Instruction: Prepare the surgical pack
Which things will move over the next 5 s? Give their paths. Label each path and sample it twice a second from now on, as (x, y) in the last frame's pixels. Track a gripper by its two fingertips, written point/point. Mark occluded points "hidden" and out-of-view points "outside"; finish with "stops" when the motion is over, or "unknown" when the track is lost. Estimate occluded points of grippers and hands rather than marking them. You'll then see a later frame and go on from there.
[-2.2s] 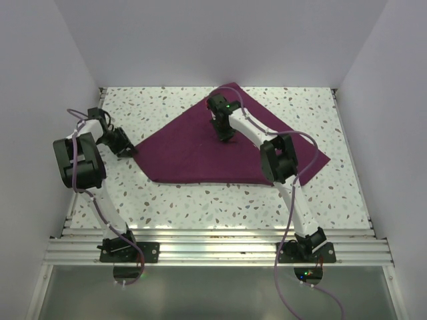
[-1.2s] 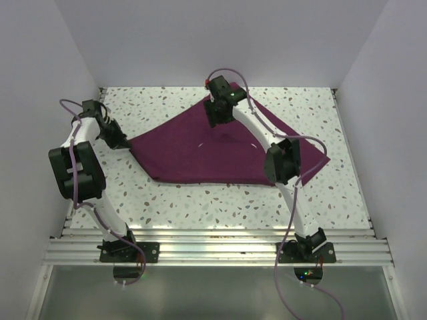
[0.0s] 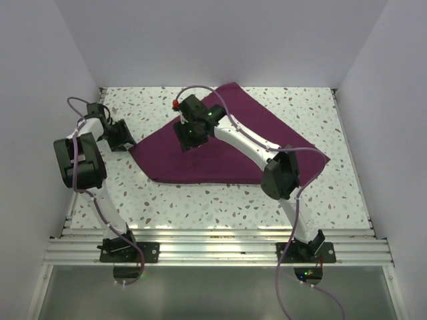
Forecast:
purple cloth drape: (229, 145) (229, 145) (229, 145) (229, 145) (229, 145) (229, 145) (230, 145) (230, 145) (232, 144) (235, 142) (242, 141)
robot's left gripper: (127, 149)/(136, 144) (134, 147)/(143, 143) (135, 148)/(144, 144) (136, 150)/(146, 146) (139, 152)/(144, 150) (144, 153)/(145, 153) (145, 153)/(146, 153) (148, 153)/(149, 152) (153, 143)/(153, 143) (158, 131)/(158, 130) (187, 120)/(187, 120)
robot's right gripper: (184, 151)/(193, 146) (184, 155)/(193, 150) (177, 160)/(186, 156) (174, 163)/(182, 160) (169, 171)/(176, 168) (176, 178)/(178, 177) (182, 176)/(182, 176) (186, 176)/(186, 176) (187, 175)/(187, 175) (204, 148)/(204, 148) (264, 147)/(264, 147)

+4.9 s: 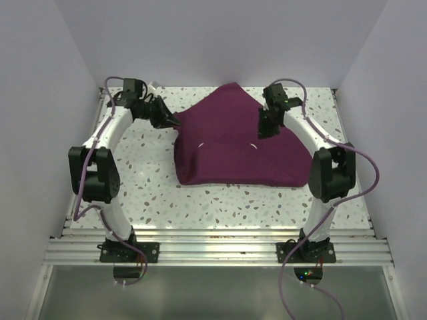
purple cloth drape: (240, 141) (246, 141) stops
robot's left gripper: (180, 124)/(180, 124) (214, 118)/(214, 118) (237, 132)/(237, 132) (245, 137)/(245, 137) (241, 137)/(248, 132) (221, 133)/(227, 132) (211, 150)/(216, 149) (210, 148)/(216, 148) (213, 150)/(218, 149) (238, 152)/(242, 150) (258, 152)/(261, 150)
robot's right gripper: (259, 137)/(259, 137) (267, 160)/(267, 160) (266, 160)/(266, 160) (265, 160)/(265, 160) (264, 159)/(264, 159) (270, 158)/(270, 158) (273, 170)/(273, 170) (264, 181)/(264, 181) (264, 180)/(264, 180) (284, 160)/(284, 160) (313, 162)/(315, 164)

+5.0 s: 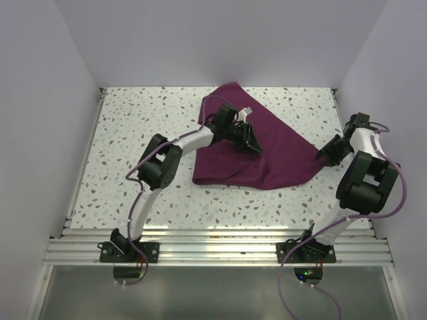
purple cloth drape: (247, 142) (247, 142) (247, 142) (246, 141) (242, 140) (234, 139) (227, 138) stops
robot's left gripper: (259, 152)/(262, 151) (263, 153)/(266, 152) (263, 153)/(266, 152) (263, 155)/(266, 154) (261, 155)/(264, 153) (198, 128)/(202, 126) (188, 170)/(191, 168) (192, 169)/(195, 167) (188, 169)/(193, 167) (192, 135)/(195, 133) (202, 143)/(204, 141)
robot's right gripper: (315, 160)/(319, 165) (318, 161)/(326, 171) (319, 159)/(326, 166) (320, 157)/(320, 157) (306, 132)/(306, 132) (264, 109)/(264, 109) (224, 118)/(224, 118) (203, 136)/(203, 136) (198, 150)/(200, 150) (235, 140)/(241, 141) (248, 173)/(248, 173)

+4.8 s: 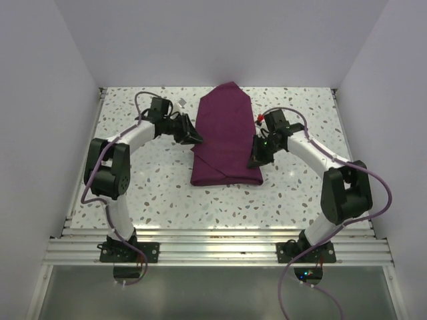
robot's left gripper: (201, 141)/(203, 140) (201, 149)/(203, 148) (202, 131)/(205, 129) (210, 128)/(212, 127) (204, 134)/(205, 133) (201, 130)/(203, 129) (200, 122)/(202, 120) (203, 114)/(204, 111) (196, 104)/(197, 100) (194, 101)/(198, 97) (200, 103)/(205, 99)
robot's right gripper: (248, 166)/(248, 166) (250, 176)/(250, 176) (249, 136)/(249, 136) (248, 133)/(248, 133) (249, 141)/(249, 141) (248, 137)/(249, 137) (246, 129)/(246, 129) (242, 115)/(243, 116) (243, 101)/(245, 104) (245, 98)/(251, 103) (248, 98)/(256, 104)

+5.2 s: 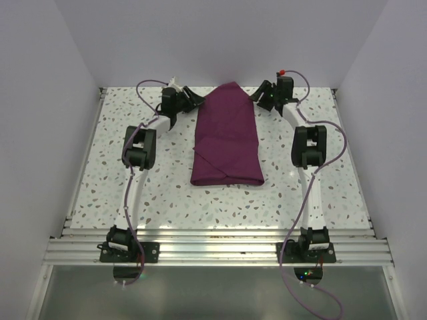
purple cloth drape: (226, 138) (226, 138) (226, 138) (226, 141) (226, 147) (228, 156) (228, 166) (228, 171) stops
robot's left gripper: (200, 103)/(204, 99) (201, 103)/(203, 100) (202, 101)/(203, 101) (199, 102)/(199, 102) (200, 107)/(200, 107) (201, 130)/(201, 130) (197, 155)/(197, 155) (195, 171)/(196, 170) (192, 177)/(196, 175) (188, 176)/(193, 175) (185, 176)/(190, 175)
robot's right gripper: (250, 99)/(257, 104) (247, 100)/(253, 103) (244, 102)/(245, 102) (244, 105)/(244, 105) (247, 112)/(247, 112) (253, 128)/(253, 128) (255, 156)/(255, 156) (254, 178)/(256, 180) (252, 157)/(265, 160) (240, 152)/(251, 154) (230, 154)/(234, 155)

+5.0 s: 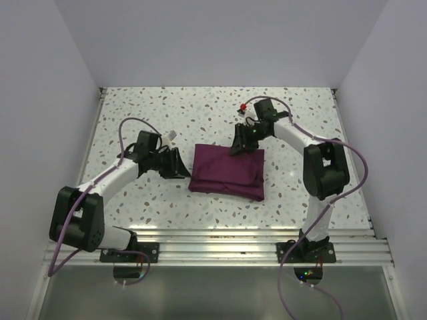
purple cloth drape: (228, 171) (228, 171) (227, 179) (227, 179) (225, 177) (215, 159) (214, 153) stops
robot's left gripper: (185, 176)/(190, 175) (175, 165)/(179, 163) (179, 150)/(183, 149) (183, 144)/(183, 143) (171, 158)/(174, 157) (174, 169)/(179, 168) (198, 167)/(206, 169) (210, 170)/(219, 174) (207, 173)/(214, 177) (211, 173)/(212, 173) (211, 173)/(211, 173)
robot's right gripper: (230, 154)/(234, 155) (223, 183)/(225, 183) (245, 193)/(256, 193) (264, 214)/(264, 214) (249, 202)/(249, 202) (243, 152)/(243, 152) (264, 156)/(282, 165) (264, 179)/(284, 186) (263, 183)/(282, 191) (256, 182)/(274, 189) (245, 178)/(263, 185)

